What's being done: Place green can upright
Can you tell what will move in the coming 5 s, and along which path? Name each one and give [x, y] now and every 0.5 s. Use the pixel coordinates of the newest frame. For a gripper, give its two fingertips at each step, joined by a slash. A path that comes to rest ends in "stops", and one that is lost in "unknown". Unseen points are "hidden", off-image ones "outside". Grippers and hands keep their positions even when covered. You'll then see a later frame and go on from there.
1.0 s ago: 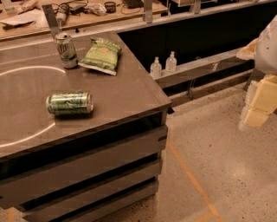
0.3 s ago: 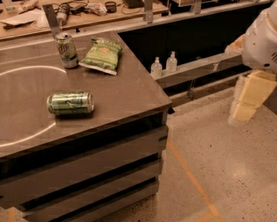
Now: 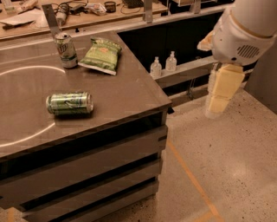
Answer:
robot gripper: [211, 116]/[199, 47] [171, 105]/[157, 42] [132, 99]/[121, 41] [102, 103]/[92, 49] [79, 110]/[70, 58] [76, 111]/[68, 59] [61, 114]/[56, 63] [52, 120]/[50, 71] [47, 126]/[47, 77] [50, 125]/[50, 85] [54, 119]/[53, 98]

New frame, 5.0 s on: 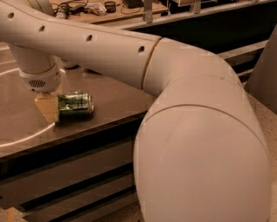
green soda can: [71, 105] [77, 96] [84, 86] [90, 79] [92, 79] [92, 79] [91, 78] [89, 76] [89, 71] [90, 73] [89, 78]
robot gripper: [54, 119]/[53, 98] [60, 107]/[60, 87] [65, 95]/[66, 76] [71, 85]/[72, 66] [73, 83]/[74, 64] [73, 82]/[74, 62] [73, 80]/[75, 60] [75, 75]/[76, 55] [77, 70]/[78, 49] [78, 71]/[80, 50] [77, 74]/[79, 55]

